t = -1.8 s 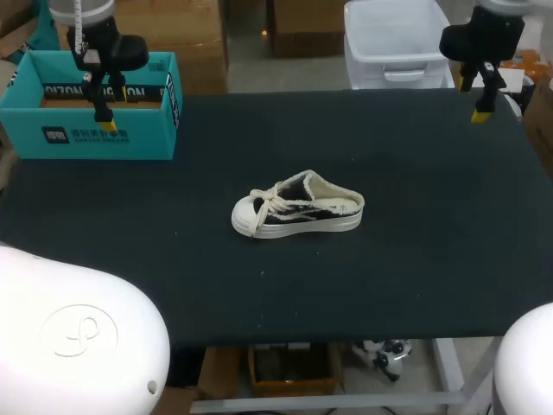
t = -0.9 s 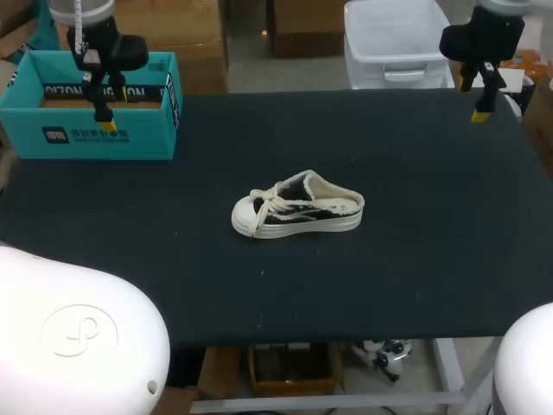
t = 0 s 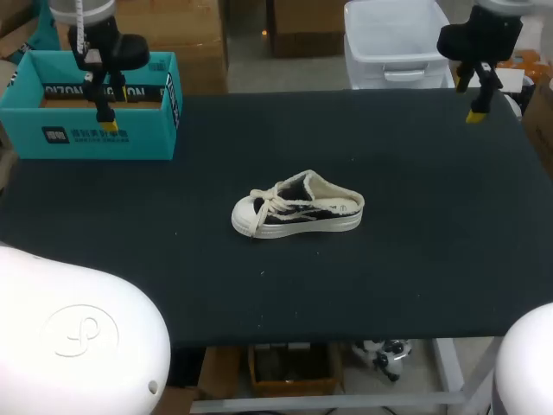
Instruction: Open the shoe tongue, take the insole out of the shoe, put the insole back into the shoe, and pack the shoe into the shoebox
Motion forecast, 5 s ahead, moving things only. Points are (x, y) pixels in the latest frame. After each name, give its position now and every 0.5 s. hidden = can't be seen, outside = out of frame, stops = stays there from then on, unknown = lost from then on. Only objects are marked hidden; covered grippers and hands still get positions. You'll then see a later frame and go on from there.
robot's left gripper: (118, 109) (134, 123) (153, 136) (165, 144) (182, 152) (215, 169) (222, 178) (226, 182) (231, 182) (240, 182) (275, 167)
robot's right gripper: (467, 101) (434, 130) (393, 165) (375, 183) (368, 188) (358, 200) (363, 200) (351, 209) (345, 211) stops

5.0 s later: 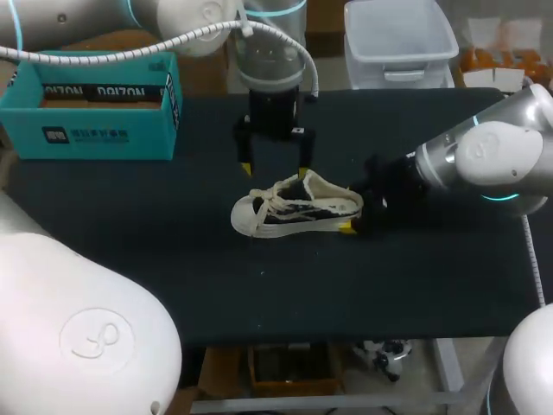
robot's left gripper: (275, 167) (300, 170) (303, 180) (288, 185) (252, 189) (246, 188) (264, 168) (284, 149) (304, 151) (321, 169) (314, 196)

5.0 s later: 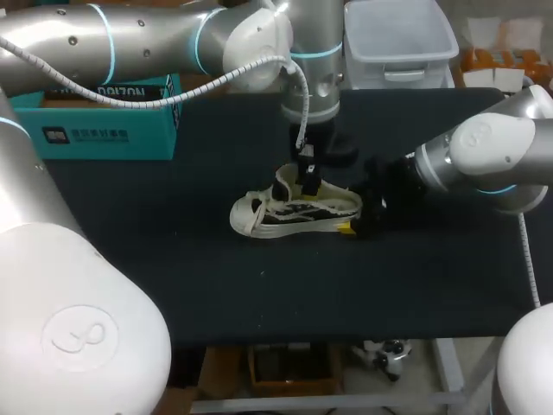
robot's left gripper: (314, 196) (306, 212) (306, 220) (308, 219) (311, 215) (312, 218) (313, 218) (310, 214) (305, 211) (309, 210) (316, 213)

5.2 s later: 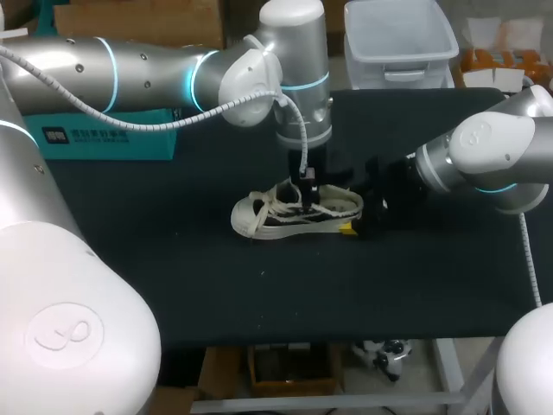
blue and white insole: (301, 213) (301, 214) (301, 214) (301, 213) (302, 212) (302, 211) (303, 210) (304, 209) (305, 207) (306, 202) (314, 194)
robot's left gripper: (315, 216) (316, 218) (316, 217) (314, 215) (314, 208) (317, 205) (324, 198) (328, 200) (323, 194) (317, 183) (330, 175)

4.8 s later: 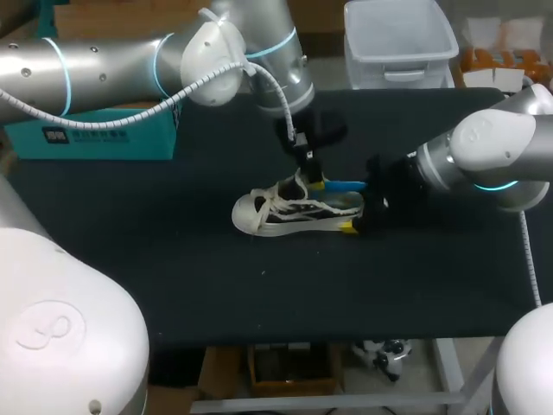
blue and white insole: (308, 198) (324, 188) (339, 179) (348, 170) (342, 164) (332, 159) (316, 158) (287, 164) (261, 172) (238, 179) (225, 184)
robot's left gripper: (321, 180) (343, 168) (339, 164) (347, 156) (339, 147) (326, 140) (309, 140) (277, 152) (248, 162) (227, 168) (209, 176)
robot's right gripper: (346, 212) (346, 212) (347, 212) (347, 212) (347, 212) (347, 212) (347, 212) (355, 210) (346, 184) (326, 176) (309, 177)

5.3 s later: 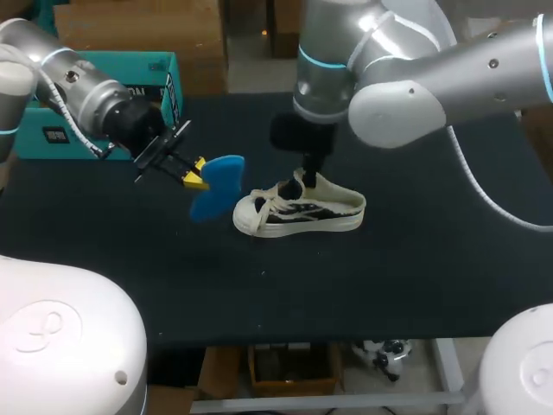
black and white canvas shoe: (298, 207) (298, 207) (300, 207) (300, 211) (298, 216) (297, 220) stops
blue and white insole: (218, 187) (219, 187) (222, 182) (229, 173) (237, 163) (242, 156) (236, 159) (231, 163) (232, 171) (231, 177) (248, 188)
robot's left gripper: (206, 176) (207, 178) (209, 173) (224, 158) (232, 145) (228, 140) (224, 141) (217, 149) (218, 157) (216, 163) (237, 175)
robot's right gripper: (310, 176) (311, 177) (313, 179) (319, 191) (316, 199) (314, 202) (314, 202) (320, 202) (324, 194) (327, 199) (334, 210)

